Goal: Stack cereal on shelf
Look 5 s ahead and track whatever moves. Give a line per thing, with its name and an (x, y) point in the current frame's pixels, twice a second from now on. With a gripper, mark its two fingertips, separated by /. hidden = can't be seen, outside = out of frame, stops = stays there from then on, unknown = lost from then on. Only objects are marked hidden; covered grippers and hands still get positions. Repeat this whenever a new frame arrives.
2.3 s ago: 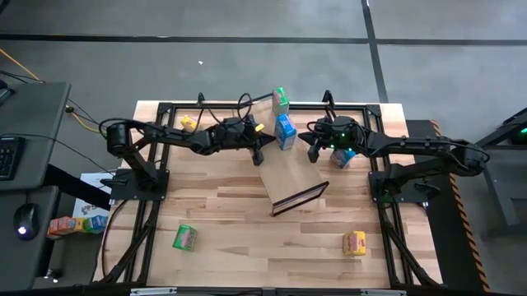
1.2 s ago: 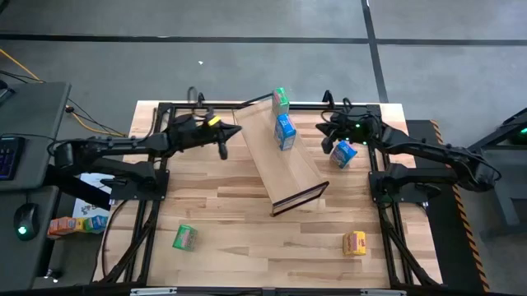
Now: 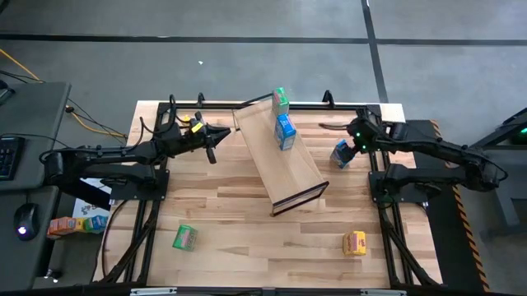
blue cereal box: (343, 155) (343, 155) (343, 155) (341, 134) (324, 125) (297, 132) (271, 140) stops
robot's right gripper: (340, 149)/(353, 141) (338, 155)/(350, 147) (340, 154)/(347, 149) (341, 142)/(346, 138) (322, 109)/(326, 103) (275, 134)/(280, 127) (270, 141)/(275, 135) (268, 143)/(274, 139) (268, 143)/(274, 138) (268, 141)/(275, 137) (265, 139)/(276, 132)

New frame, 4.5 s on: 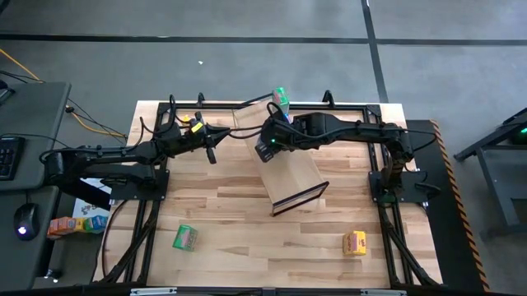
robot's left gripper: (230, 129)/(231, 131) (230, 129)/(231, 131) (230, 129)/(231, 131) (230, 129)/(231, 131) (230, 128)/(231, 130) (243, 133)/(243, 133) (250, 138)/(250, 138) (250, 138)/(250, 138) (250, 139)/(250, 139) (254, 142)/(254, 142) (263, 142)/(263, 142)
robot's right gripper: (268, 141)/(275, 137) (265, 139)/(276, 132) (261, 135)/(272, 126) (289, 125)/(297, 115) (316, 133)/(317, 132) (302, 126)/(302, 126) (300, 126)/(300, 126) (300, 126)/(300, 126) (299, 124)/(299, 124) (292, 128)/(292, 128) (291, 132)/(291, 132)

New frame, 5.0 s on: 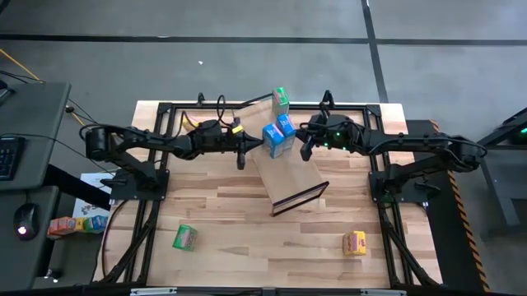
robot's left gripper: (263, 142)/(263, 142) (263, 141)/(263, 141) (254, 133)/(254, 133) (233, 127)/(233, 127) (220, 123)/(220, 123) (220, 123)/(220, 123) (220, 122)/(220, 123) (213, 111)/(219, 120) stops
robot's right gripper: (291, 132)/(291, 132) (291, 135)/(291, 135) (302, 129)/(302, 129) (313, 132)/(313, 132) (326, 128)/(326, 128) (329, 129)/(329, 129) (331, 125)/(331, 125) (332, 123)/(335, 120) (330, 125)/(336, 118) (336, 128)/(343, 124) (329, 154)/(338, 154)

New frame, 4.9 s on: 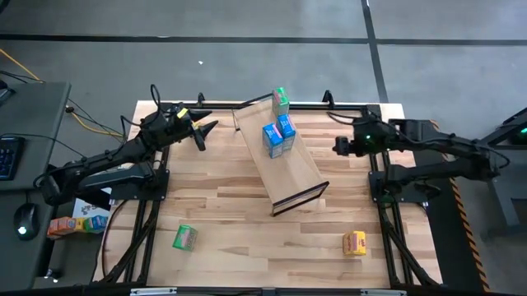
yellow cereal box: (354, 243) hidden hidden hidden hidden hidden hidden hidden (343, 238) (305, 205) (310, 165)
robot's left gripper: (213, 112)/(218, 121) (212, 111)/(218, 120) (212, 111)/(218, 120) (212, 110)/(218, 120) (212, 110)/(218, 120) (212, 110)/(218, 120) (213, 111)/(218, 120) (215, 114)/(219, 123) (213, 115)/(217, 125) (211, 120)/(213, 131) (211, 119)/(213, 131)
robot's right gripper: (333, 149)/(341, 149) (336, 184)/(348, 184) (353, 233)/(367, 233) (352, 239)/(365, 240) (352, 241)/(366, 242) (352, 242)/(365, 242) (350, 243)/(363, 243) (346, 246)/(358, 246) (344, 247)/(350, 246) (300, 215)/(304, 211) (314, 166)/(320, 163)

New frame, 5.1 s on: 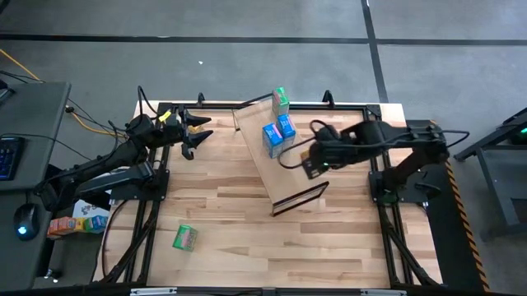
robot's left gripper: (211, 120)/(213, 131) (212, 120)/(213, 131) (212, 120)/(213, 131) (212, 120)/(213, 131) (212, 120)/(213, 131) (212, 120)/(213, 131) (213, 125)/(214, 136) (210, 100)/(215, 109) (213, 90)/(218, 99) (198, 95)/(205, 102) (194, 110)/(194, 121)
robot's right gripper: (316, 163)/(322, 160) (305, 168)/(311, 165) (306, 166)/(312, 163) (305, 168)/(313, 163) (302, 169)/(315, 160) (300, 153)/(312, 142) (330, 138)/(344, 126) (344, 136)/(356, 127) (340, 139)/(349, 128) (329, 147)/(337, 135) (326, 152)/(333, 141)

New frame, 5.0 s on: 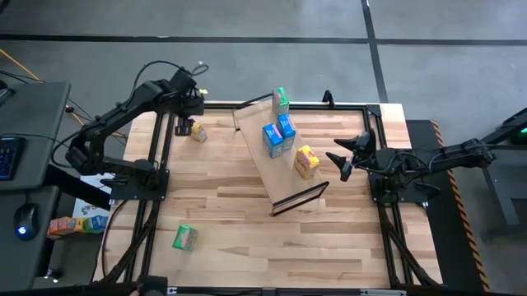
robot's left gripper: (194, 110)/(194, 121) (192, 115)/(190, 125) (193, 114)/(190, 124) (191, 112)/(188, 122) (192, 115)/(190, 127) (192, 114)/(190, 128) (193, 118)/(191, 131) (193, 123)/(192, 134) (193, 124)/(192, 133) (195, 127)/(194, 134) (195, 129)/(193, 135)

